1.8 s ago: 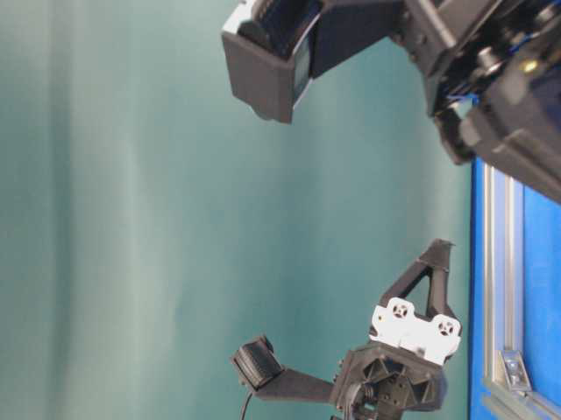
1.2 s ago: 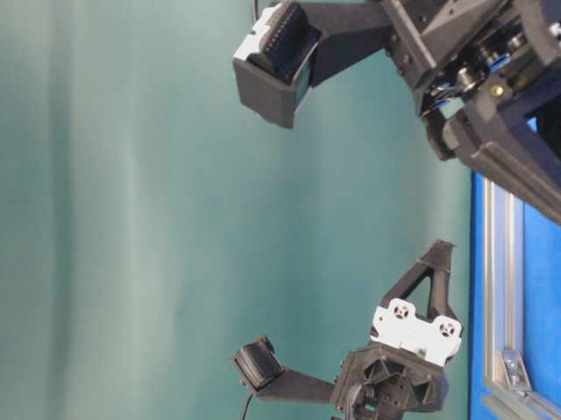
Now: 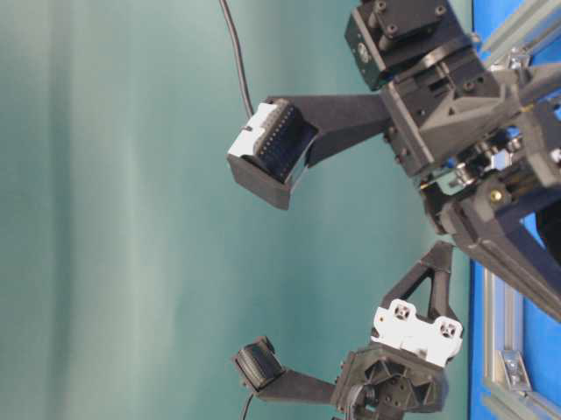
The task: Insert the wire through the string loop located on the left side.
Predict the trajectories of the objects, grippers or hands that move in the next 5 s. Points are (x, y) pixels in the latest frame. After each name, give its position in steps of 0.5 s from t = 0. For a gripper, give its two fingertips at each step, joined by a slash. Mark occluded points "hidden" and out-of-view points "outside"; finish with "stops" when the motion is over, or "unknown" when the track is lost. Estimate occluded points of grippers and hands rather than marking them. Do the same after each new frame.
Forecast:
left gripper: (454, 245)/(447, 242) (454, 245)/(447, 243) (455, 246)/(448, 244) (455, 246)/(448, 244) (455, 246)/(448, 244) (455, 246)/(448, 244) (453, 289)/(446, 287) (451, 332)/(444, 330) outside outside outside

